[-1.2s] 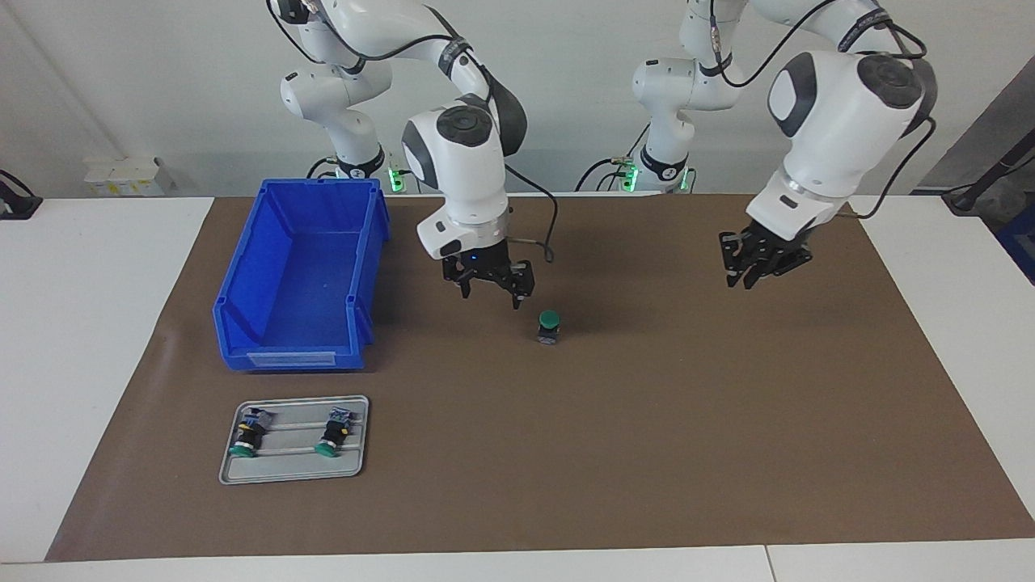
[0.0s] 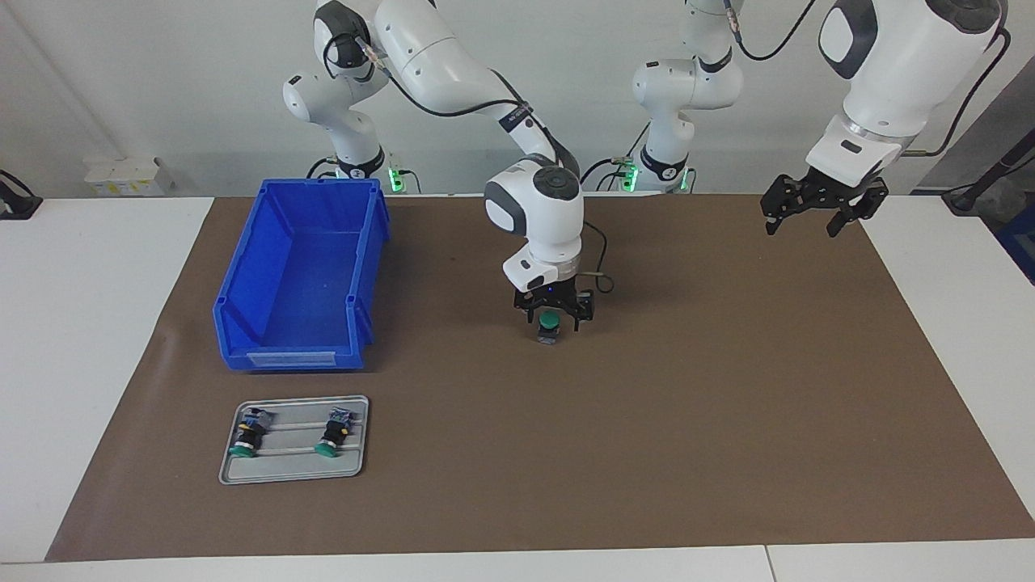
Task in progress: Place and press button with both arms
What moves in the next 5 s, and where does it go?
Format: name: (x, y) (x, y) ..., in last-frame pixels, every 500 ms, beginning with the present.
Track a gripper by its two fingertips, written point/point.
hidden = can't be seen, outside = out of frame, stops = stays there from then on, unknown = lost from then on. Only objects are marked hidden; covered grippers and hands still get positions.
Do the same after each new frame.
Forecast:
green push button: (548, 327) (548, 331) (525, 342) (407, 319) (283, 301) (287, 308) (302, 314) stops
robot's right gripper: (531, 322)/(573, 329) (537, 331)/(558, 335) (518, 344)/(538, 349) (371, 314)/(396, 317) (259, 299)/(284, 300) (286, 308)/(308, 308) (299, 312)/(319, 313) (283, 316)/(324, 316) (235, 270)/(289, 271) (194, 206)/(253, 209) (197, 216)/(256, 219)

